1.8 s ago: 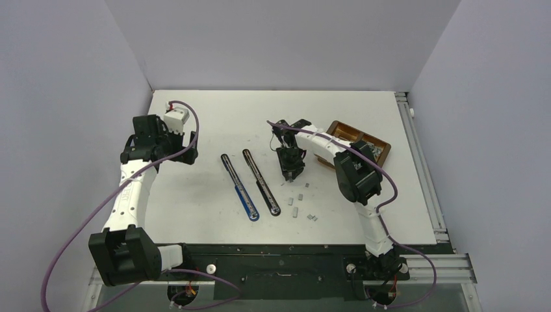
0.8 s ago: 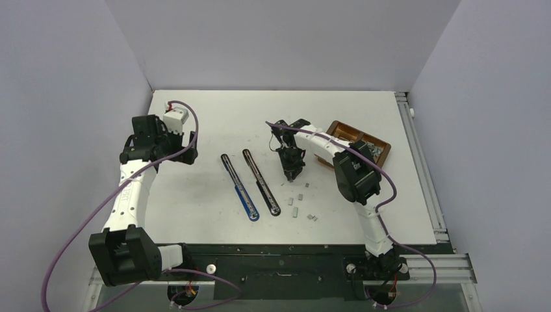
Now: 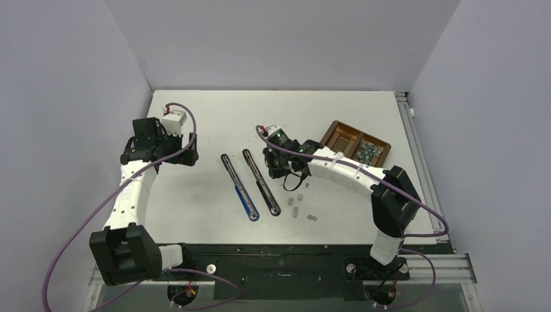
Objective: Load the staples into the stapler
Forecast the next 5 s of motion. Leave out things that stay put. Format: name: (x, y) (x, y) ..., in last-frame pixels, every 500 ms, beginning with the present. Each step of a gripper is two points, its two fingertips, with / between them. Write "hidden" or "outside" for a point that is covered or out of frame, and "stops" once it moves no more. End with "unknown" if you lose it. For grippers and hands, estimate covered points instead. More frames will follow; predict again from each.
robot's left gripper: (173, 151)/(198, 156) (180, 169)/(203, 172) (180, 176)/(204, 178) stops
robot's right gripper: (272, 174)/(275, 173) (269, 187)/(272, 186) (267, 189)/(270, 188) (268, 192)/(271, 190) (267, 194)/(271, 192) (269, 196)/(272, 194) stops

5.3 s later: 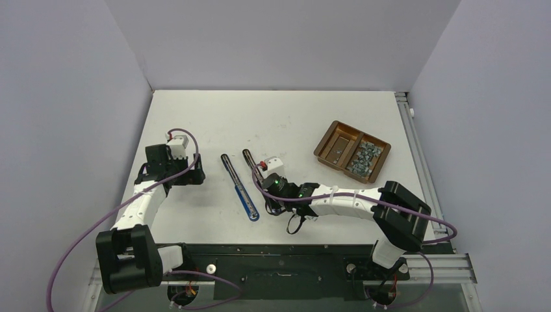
robot's left gripper: (181, 175)/(204, 176) (181, 175)/(205, 175) (181, 174)/(205, 174) (181, 174)/(205, 174) (181, 173)/(205, 173) (180, 167)/(204, 167) (171, 157)/(197, 156) stops
robot's right gripper: (270, 197)/(274, 196) (270, 197)/(274, 195) (271, 197)/(274, 196) (270, 198)/(274, 196) (269, 200)/(276, 197) (264, 188)/(278, 182) (277, 171)/(295, 168) (285, 192)/(295, 190) (285, 199)/(294, 198) stops

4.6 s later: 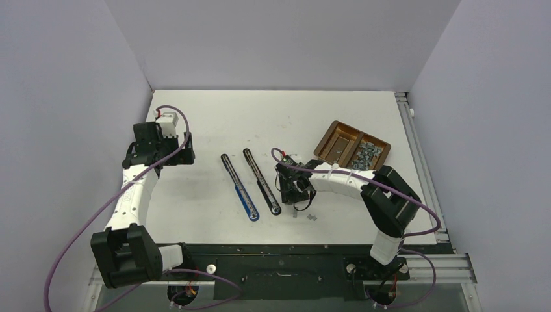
robot's right gripper: (286, 202)/(295, 200) (285, 201)/(294, 200) (286, 200)/(292, 199) (285, 200)/(292, 199) (289, 199)/(292, 198) (288, 190)/(291, 189) (264, 182)/(267, 181) (247, 189)/(250, 188) (248, 198)/(251, 196) (252, 198)/(255, 196) (247, 197)/(250, 195)

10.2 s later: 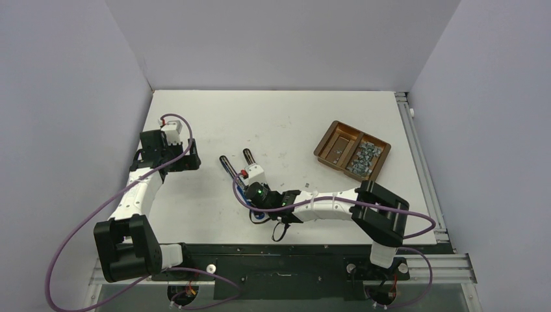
robot's right gripper: (252, 201)/(255, 200) (250, 202)/(256, 199) (245, 198)/(254, 192) (249, 206)/(256, 201) stops

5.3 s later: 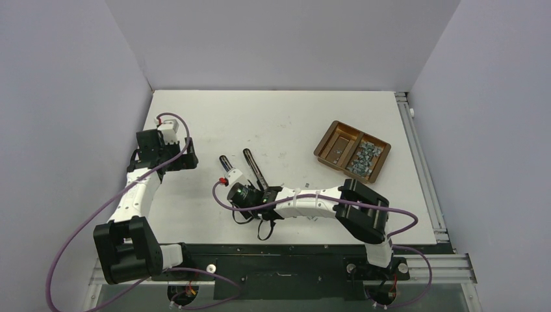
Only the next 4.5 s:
robot's right gripper: (245, 207)/(252, 201) (249, 205)/(253, 201) (250, 204)/(253, 201) (250, 207)/(253, 203) (250, 205)/(253, 202) (247, 201)/(250, 198) (272, 177)/(275, 175) (284, 183)/(287, 182) (286, 194)/(290, 192) (280, 197)/(289, 194)

